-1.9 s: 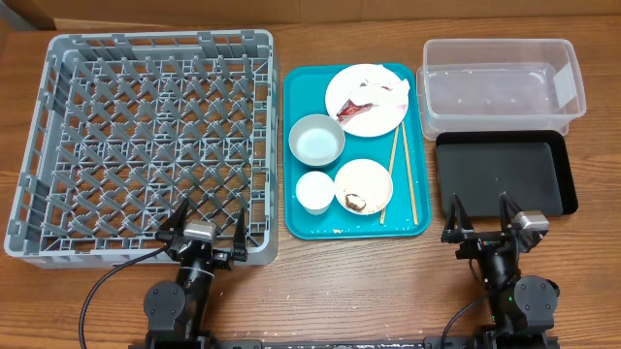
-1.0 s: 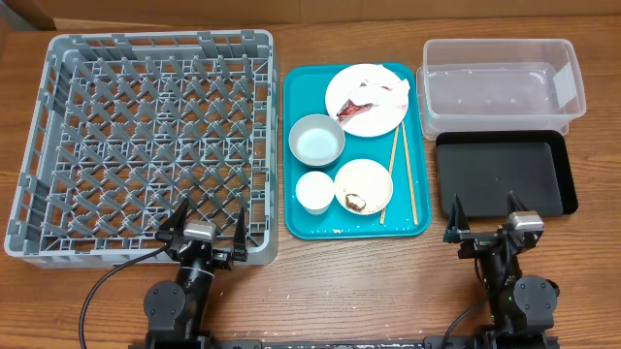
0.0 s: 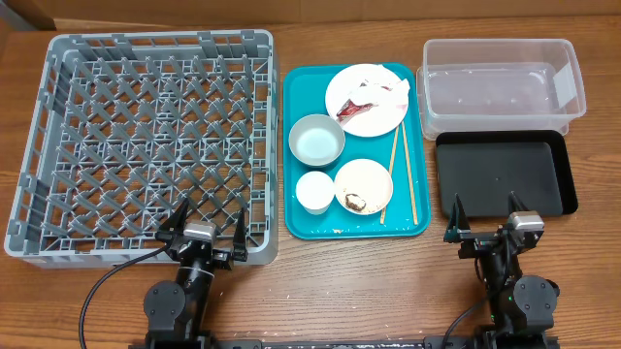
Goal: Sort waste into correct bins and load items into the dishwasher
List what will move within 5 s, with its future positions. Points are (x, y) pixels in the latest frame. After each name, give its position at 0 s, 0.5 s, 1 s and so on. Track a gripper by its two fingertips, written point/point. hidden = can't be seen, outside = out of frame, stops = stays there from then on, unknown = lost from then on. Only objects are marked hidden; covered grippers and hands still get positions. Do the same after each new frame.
robot's right gripper: (456, 196)/(509, 194) (456, 196)/(509, 194) (456, 196)/(509, 194) (456, 196)/(509, 194) (447, 199)/(499, 191) (455, 200)/(511, 188) (467, 200)/(529, 182) (453, 142)/(510, 125) (383, 65)/(426, 59) (341, 75)/(382, 75) (354, 84)/(393, 99)

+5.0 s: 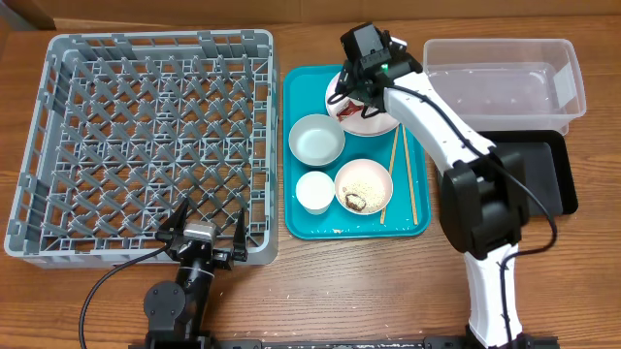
crumpled white napkin: hidden hidden hidden (380, 19) (495, 50) (502, 82) (491, 94) stops
red wrapper: (353, 110) (354, 111) (360, 119) (373, 77) (465, 58) (464, 82) (453, 95) stops
robot's right gripper: (354, 84)/(393, 99) (363, 95)/(388, 105) (374, 108)/(375, 108) (381, 65)/(381, 65) (507, 44)/(507, 44) (487, 53)/(515, 76) (450, 53)/(488, 69) (366, 114)/(405, 119) (345, 151)/(378, 155) (326, 163)/(359, 164) (330, 162)/(362, 163)

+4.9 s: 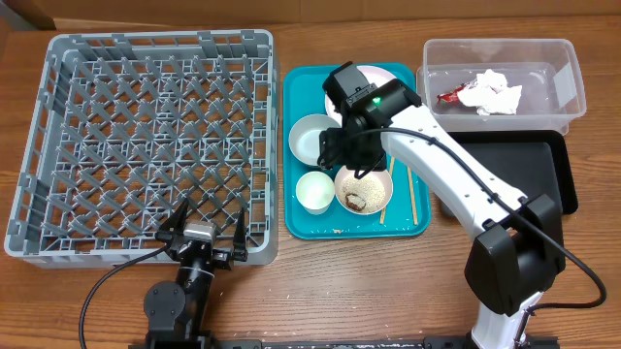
pale pink bowl: (363, 186) (363, 186) (363, 187) (365, 189) (373, 194) (382, 189) (394, 167) (451, 138) (473, 148) (482, 149) (491, 146)
wooden chopstick: (389, 174) (389, 174) (389, 175) (391, 175) (397, 177) (402, 177) stops
white rice: (363, 191) (363, 191) (363, 191) (365, 194) (373, 198) (381, 192) (392, 170) (454, 145) (480, 160) (484, 173) (487, 183)
brown food scrap: (355, 202) (355, 202) (356, 202) (358, 204) (366, 208) (383, 201) (400, 176) (458, 150) (482, 163) (493, 180) (505, 195)
robot's right gripper: (326, 164)/(359, 164) (336, 149)/(364, 153) (338, 162)/(364, 166) (340, 167)/(362, 170) (350, 180)/(363, 182) (358, 186)/(358, 186) (359, 162)/(359, 162) (432, 117)/(432, 117) (465, 140)/(465, 140) (484, 144)/(484, 144) (496, 139)/(496, 139)

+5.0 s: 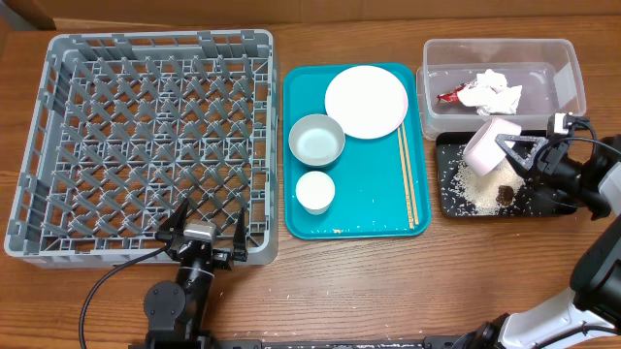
pale pink bowl: (491, 146) (490, 148) (497, 147) (492, 148) (521, 157) (464, 157) (405, 173) (373, 184) (371, 186) (368, 186) (368, 180)
robot's left gripper: (188, 201)/(240, 209) (188, 201)/(240, 209) (188, 201)/(240, 209) (188, 201)/(240, 209) (188, 201)/(240, 209) (188, 201)/(240, 209) (188, 201)/(240, 209) (188, 201)/(240, 209) (188, 201)/(240, 209) (171, 200)/(225, 202) (151, 197)/(211, 197)
robot's right gripper: (496, 139)/(496, 139) (502, 134)/(502, 134) (506, 130)/(506, 130) (478, 137)/(478, 137) (498, 141)/(498, 141) (429, 142)/(429, 142) (350, 179)/(350, 179) (346, 188)/(346, 188) (349, 188)/(351, 187) (345, 190)/(358, 187) (336, 166)/(357, 164)

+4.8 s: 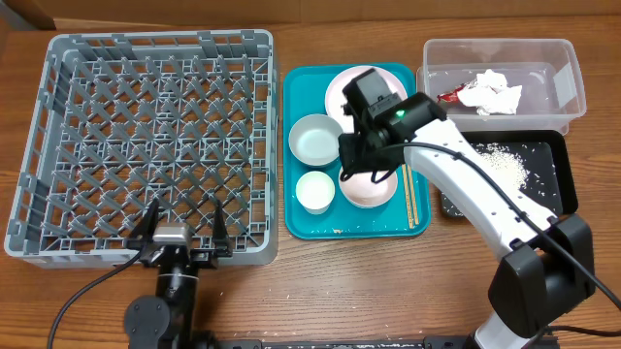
white cup: (315, 192) (316, 192) (317, 191) (317, 191) (360, 116) (336, 135) (305, 141) (301, 140) (292, 136) (241, 130) (222, 187)
robot's left gripper: (159, 201)/(217, 201) (146, 176)/(209, 178) (158, 152)/(217, 155) (190, 158)/(242, 163) (266, 148)/(293, 146) (299, 149)/(297, 132) (299, 148)/(297, 132) (299, 148)/(299, 134) (296, 143)/(296, 132) (203, 129)/(233, 116) (208, 196)/(243, 188)
robot's right gripper: (345, 166)/(360, 164) (327, 175)/(350, 173) (330, 188)/(342, 187) (334, 192)/(335, 192) (378, 123)/(378, 123) (351, 139)/(351, 139) (318, 143)/(318, 143) (308, 144)/(309, 145) (323, 133)/(332, 141) (378, 153)/(409, 166) (385, 153)/(421, 164)

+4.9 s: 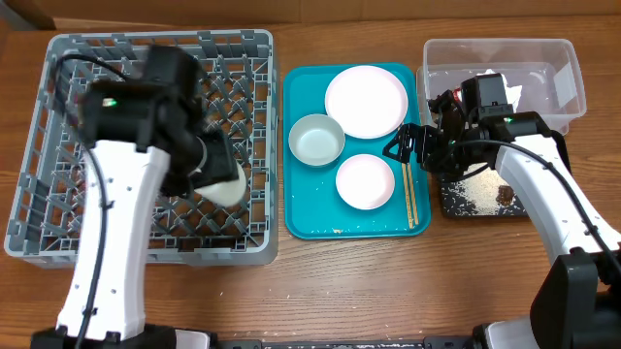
pale pink bowl: (365, 181) (365, 181) (365, 181) (365, 181) (365, 181) (365, 182) (365, 187) (356, 147) (214, 45) (214, 40) (216, 31)
white cup: (220, 183) (231, 203) (242, 222) (246, 230) (246, 230) hidden hidden (246, 230) stops
robot's left gripper: (201, 187)/(235, 178) (221, 218)/(253, 212) (216, 225)/(263, 214) (220, 183)/(268, 175) (290, 147)/(333, 148) (327, 183)/(352, 183) (336, 189)/(337, 189) (315, 134)/(315, 134) (203, 55)/(203, 55) (207, 49)/(207, 49) (208, 42)/(208, 42)
robot's right gripper: (385, 153)/(420, 164) (386, 155)/(421, 166) (386, 157)/(422, 168) (392, 149)/(427, 160) (427, 135)/(473, 143) (428, 139)/(477, 147) (428, 139)/(478, 148) (427, 132)/(477, 140) stops

